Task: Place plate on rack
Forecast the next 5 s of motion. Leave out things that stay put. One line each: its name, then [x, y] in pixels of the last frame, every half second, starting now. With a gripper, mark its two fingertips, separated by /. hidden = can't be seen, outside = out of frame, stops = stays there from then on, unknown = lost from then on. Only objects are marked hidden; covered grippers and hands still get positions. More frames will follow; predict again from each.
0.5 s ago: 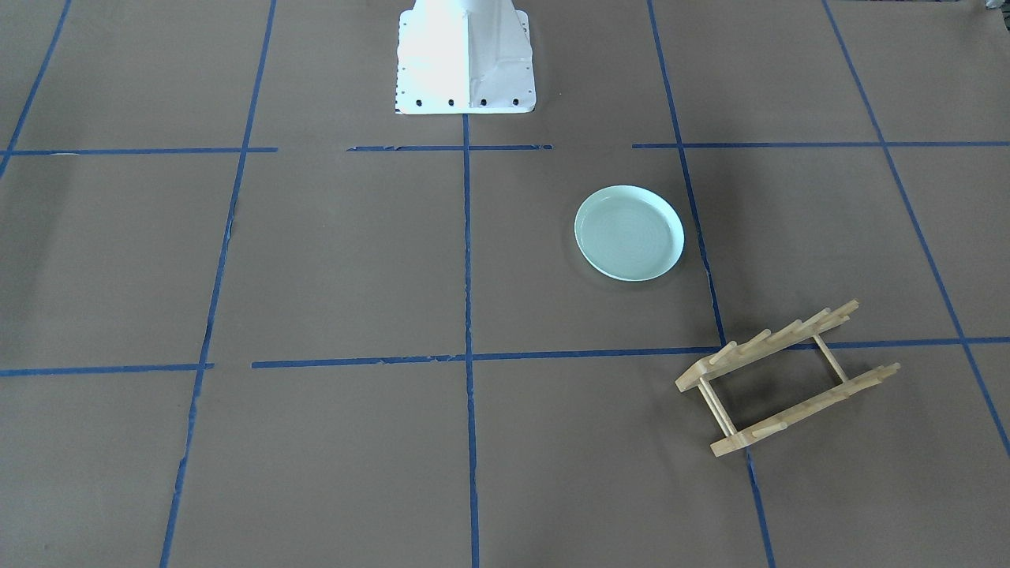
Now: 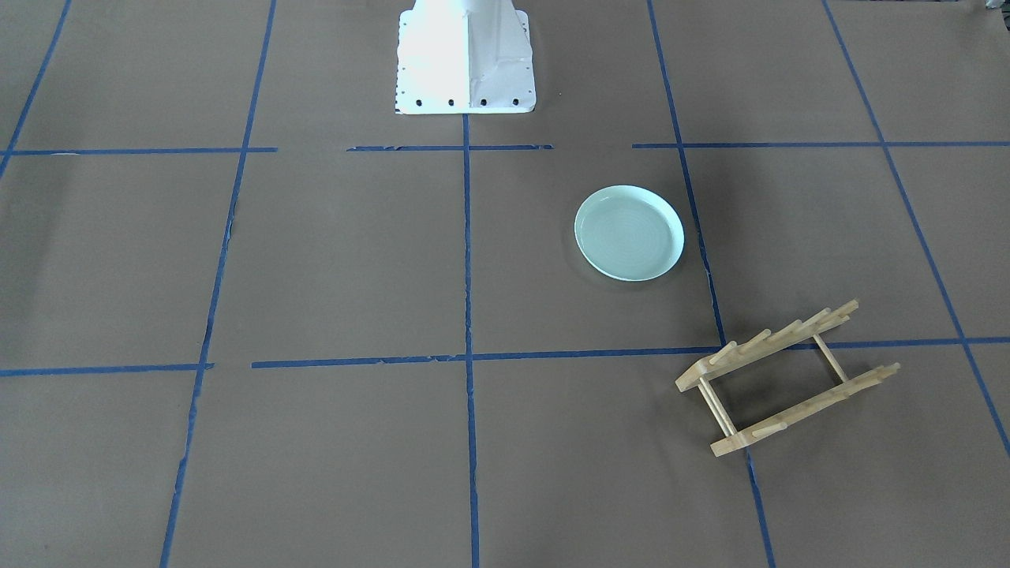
pale green plate: [630, 234] [630, 234] [630, 234] [630, 234] [630, 234] [630, 234] [630, 234] [630, 234] [630, 234] [642, 242] [655, 252]
robot's left gripper: outside outside outside [966, 211]/[915, 213] [781, 223]/[737, 239] [648, 233]/[607, 259] [614, 246]/[573, 273] [607, 250]/[570, 273] [593, 259]/[581, 267] [585, 260]/[582, 262] [597, 254]/[595, 255]

